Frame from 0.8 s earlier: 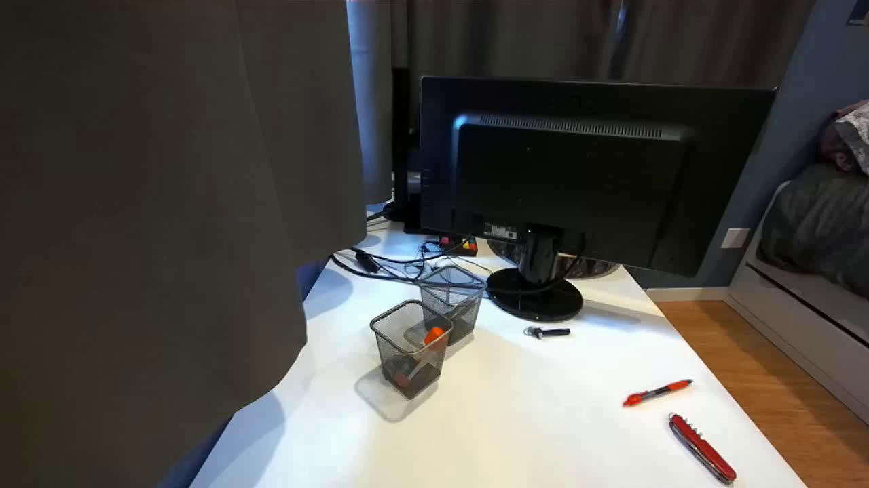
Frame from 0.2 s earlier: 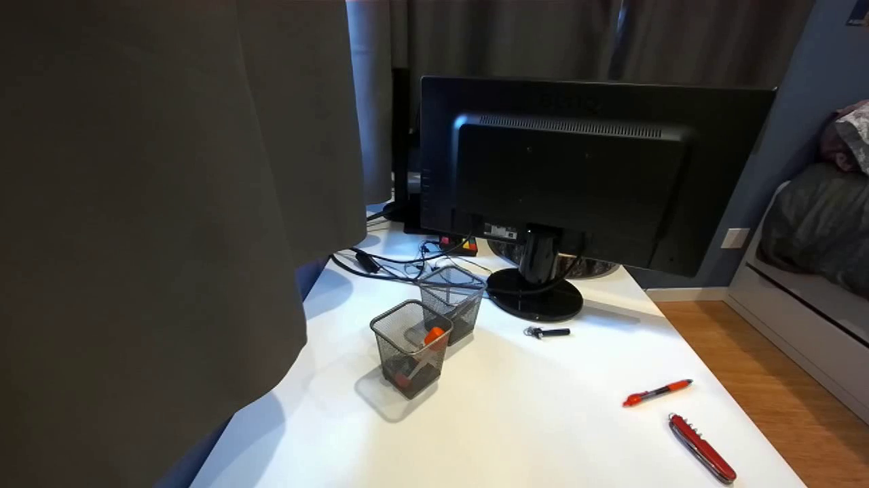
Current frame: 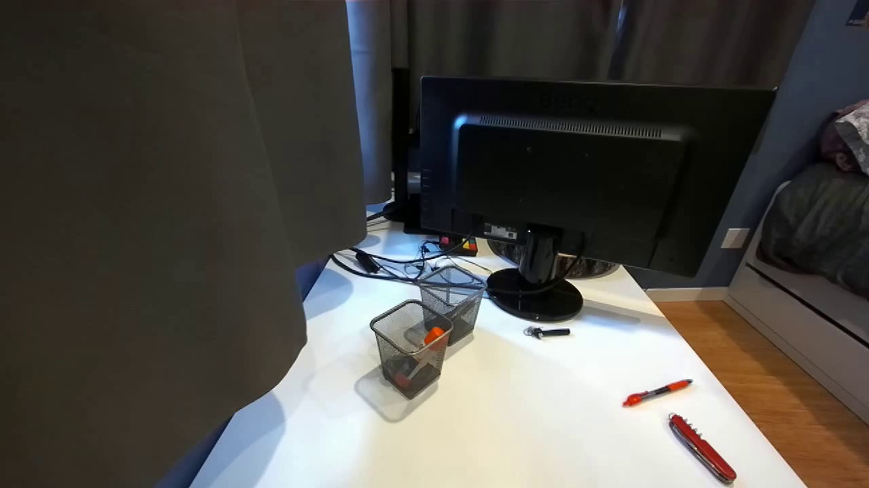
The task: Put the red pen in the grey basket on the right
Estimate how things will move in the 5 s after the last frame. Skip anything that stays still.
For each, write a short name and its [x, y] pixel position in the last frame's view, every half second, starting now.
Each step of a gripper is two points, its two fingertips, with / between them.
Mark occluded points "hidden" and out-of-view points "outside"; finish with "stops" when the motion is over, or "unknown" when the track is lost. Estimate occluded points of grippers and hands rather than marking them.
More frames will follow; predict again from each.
red pen: [657, 393] [657, 393] [657, 393] [657, 393] [657, 393] [657, 393] [657, 393] [657, 393] [652, 388] [639, 379] [605, 298]
gripper: outside outside [800, 244]/[800, 275] [742, 292]/[749, 326] [718, 328]/[744, 367] [709, 346]/[746, 383] [670, 340]/[705, 380] [651, 352]/[685, 392] [645, 376]/[662, 396] [642, 378]/[646, 383] [601, 291]/[604, 297]

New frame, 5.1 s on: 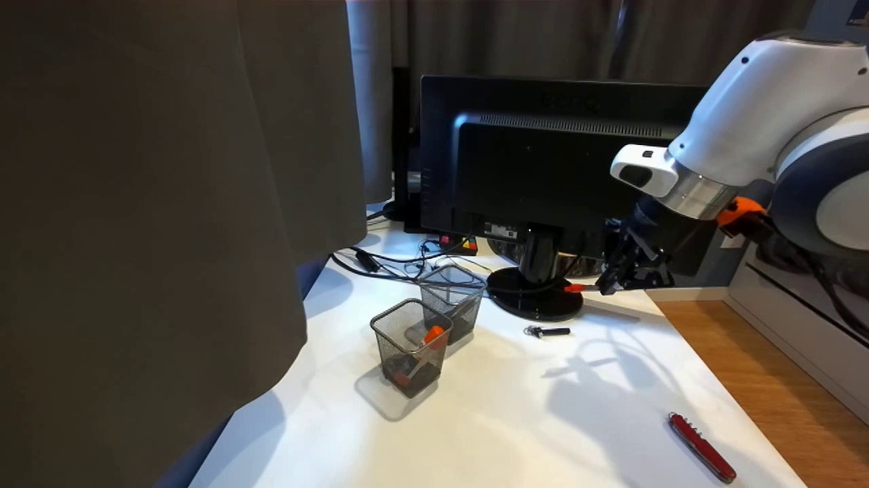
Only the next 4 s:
red pen: [600, 286] [543, 250] [440, 213] [402, 241] [403, 269] [407, 296] [401, 285] [380, 275] [373, 279]
gripper: [601, 289]/[604, 294] [562, 272]/[565, 277] [445, 213]/[448, 218] [406, 246]/[409, 251] [395, 278]/[399, 283] [411, 305]/[417, 310] [410, 289]/[413, 294] [385, 277]/[389, 282] [378, 281]/[382, 286]

